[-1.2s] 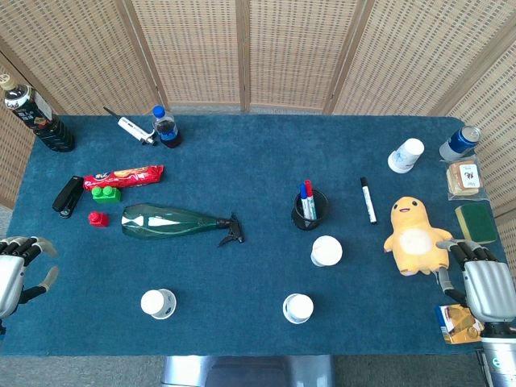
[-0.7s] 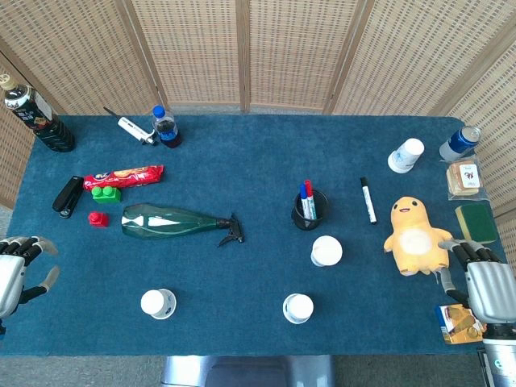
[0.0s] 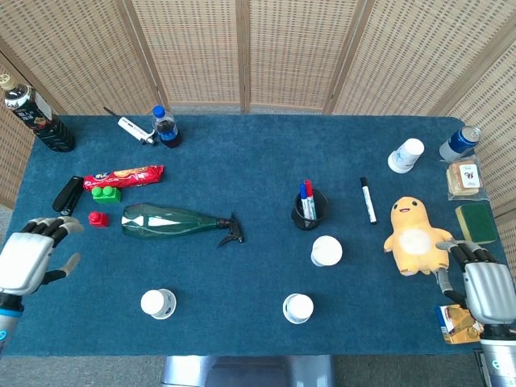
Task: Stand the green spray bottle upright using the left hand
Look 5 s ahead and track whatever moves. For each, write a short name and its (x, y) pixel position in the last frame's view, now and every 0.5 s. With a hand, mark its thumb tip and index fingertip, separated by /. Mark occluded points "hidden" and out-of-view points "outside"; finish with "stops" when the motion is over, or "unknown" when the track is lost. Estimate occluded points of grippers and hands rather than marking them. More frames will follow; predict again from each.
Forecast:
green spray bottle: (176, 223) (176, 223) (176, 223) (176, 223) (176, 223) (174, 226) (174, 228) (183, 221) (184, 209) (175, 209) (188, 216)
left hand: (78, 255)/(82, 230) (132, 244)/(147, 202) (178, 237)/(196, 194) (199, 236)/(217, 198) (204, 239)/(220, 204) (204, 241)/(219, 212) (205, 237)/(218, 213) (212, 223)/(218, 198) (198, 203)/(198, 179) (174, 197)/(174, 178) (184, 206)/(185, 189)
right hand: (441, 269)/(436, 245) (440, 270)/(435, 247) (450, 270)/(445, 247) (460, 271)/(456, 248) (468, 274)/(465, 250) (475, 275)/(472, 252) (480, 273)/(477, 250) (476, 271)/(474, 248) (464, 270)/(462, 247) (458, 268)/(455, 246) (460, 268)/(457, 246)

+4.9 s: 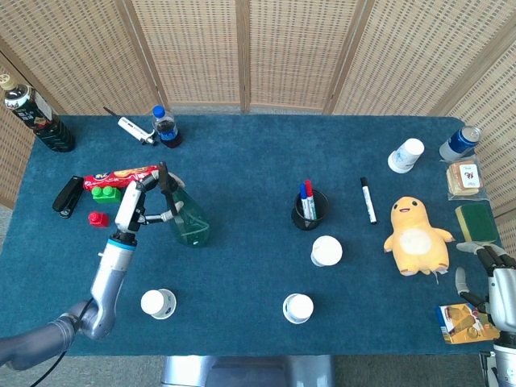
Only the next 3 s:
green spray bottle: (186, 214) (192, 222) (190, 226) stops
left hand: (181, 203)/(183, 185) (190, 215)/(192, 198) (188, 221)/(190, 202) (183, 221)/(185, 199) (167, 228)/(172, 189) (151, 224)/(155, 191) (113, 229)/(118, 205)
right hand: (460, 268)/(456, 246) (460, 268)/(457, 246) (461, 268)/(458, 246) (462, 268)/(459, 246) (461, 267)/(458, 245) (458, 264)/(454, 243) (452, 260)/(447, 241)

